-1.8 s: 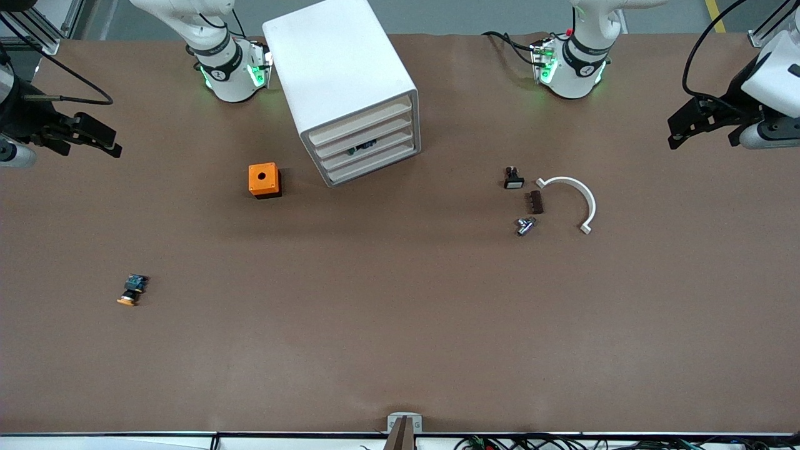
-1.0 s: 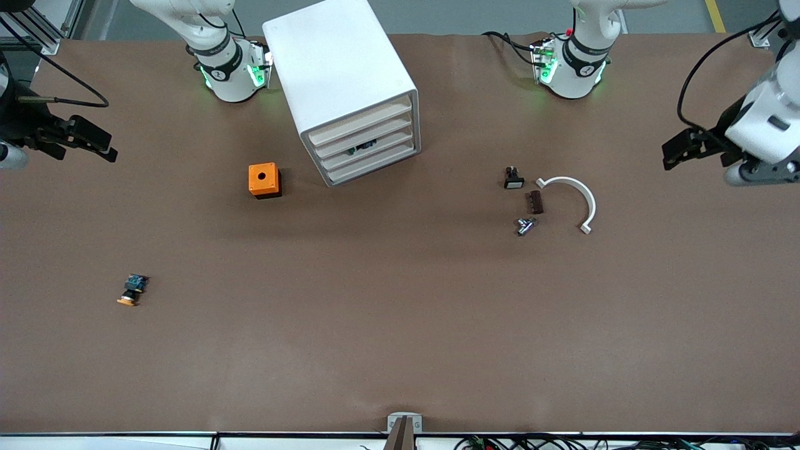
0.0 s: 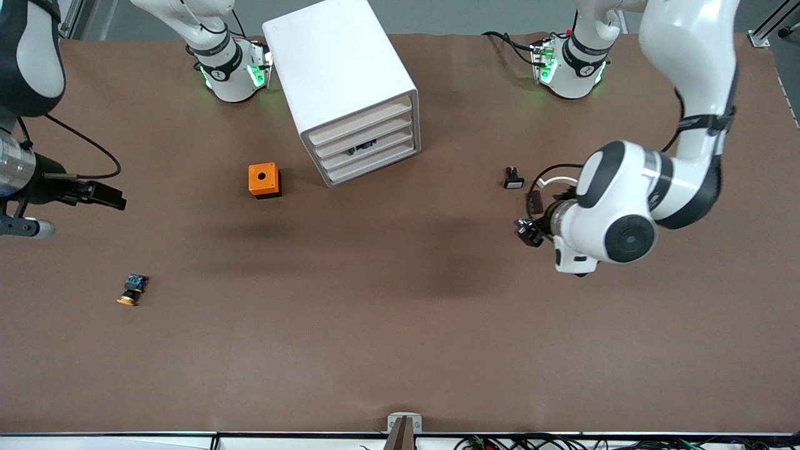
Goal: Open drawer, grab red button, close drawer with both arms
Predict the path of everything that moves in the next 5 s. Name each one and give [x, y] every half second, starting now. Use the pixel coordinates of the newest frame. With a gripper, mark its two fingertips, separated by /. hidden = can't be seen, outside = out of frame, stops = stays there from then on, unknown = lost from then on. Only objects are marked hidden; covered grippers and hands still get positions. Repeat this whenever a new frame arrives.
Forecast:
white drawer: [350, 114] [350, 114] [350, 114] [350, 114] [350, 114] [351, 117] [354, 122] [362, 140] [369, 157] stops
robot's left gripper: [525, 226]/[553, 198] [463, 221]/[470, 186] [421, 190]/[418, 158] [399, 165]/[389, 143] [382, 145]/[375, 128] [376, 135]/[371, 123] [376, 134]/[374, 131] [393, 168]/[391, 164] [402, 195]/[400, 185] [418, 217]/[411, 190] [449, 243]/[447, 208]
robot's right gripper: [78, 201]/[122, 205] [96, 201]/[138, 212] [200, 187]/[234, 210] [288, 182]/[317, 209] [300, 185]/[328, 213] [309, 178]/[334, 208] [321, 170]/[345, 200] [331, 157]/[355, 187] [356, 148]/[377, 178] [366, 151]/[385, 181] [378, 156]/[396, 186]

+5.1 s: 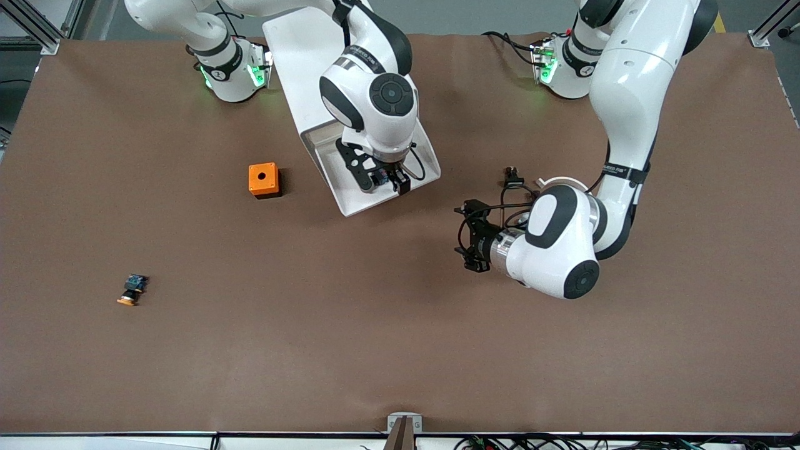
white drawer: [370, 159] [370, 159] [370, 159] [369, 157] [369, 156] [364, 145] [355, 125] [350, 114] stops
red push button: [379, 179] [381, 177] [373, 181] [300, 216] [228, 251] [184, 274] [169, 285] [167, 292] [175, 292] stops
robot's left gripper: [458, 247]/[457, 210] [470, 250]/[486, 215] [472, 247]/[500, 221] [449, 240]/[481, 222] [407, 217]/[438, 199] [387, 190]/[417, 174] [369, 162]/[398, 147] [364, 154]/[392, 137] [387, 196]/[412, 174] [486, 272]/[511, 245] [578, 269]/[612, 245]
robot's right gripper: [377, 157]/[396, 187] [377, 158]/[396, 187] [381, 167]/[390, 180] [368, 167]/[378, 181] [260, 215]/[275, 227] [169, 263]/[185, 267] [157, 277]/[172, 279] [163, 281]/[178, 283] [171, 282]/[185, 284] [157, 281]/[188, 285] [121, 265]/[159, 269]

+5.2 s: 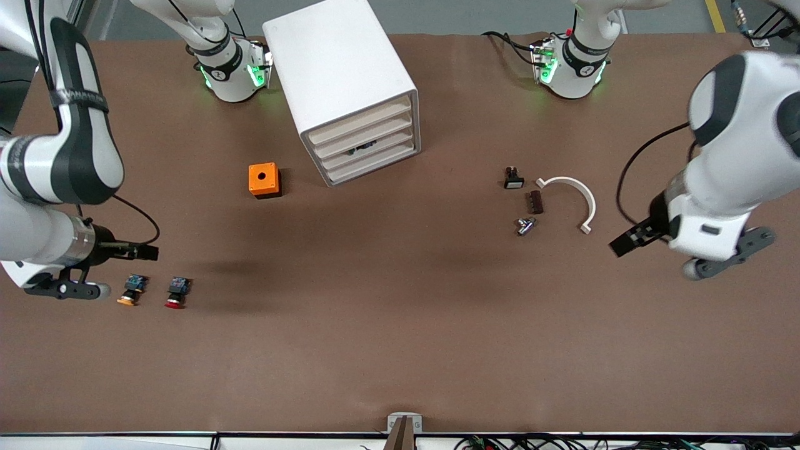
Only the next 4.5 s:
robot's left gripper: [617, 251]/[656, 229] [675, 185]/[729, 174] [685, 145]/[740, 138] [674, 140]/[727, 135] stops
robot's right gripper: [113, 252]/[154, 255] [92, 214]/[141, 216] [63, 214]/[115, 213] [54, 213]/[101, 214] [58, 200]/[106, 199] [67, 172]/[116, 171] [54, 161]/[103, 162] stops

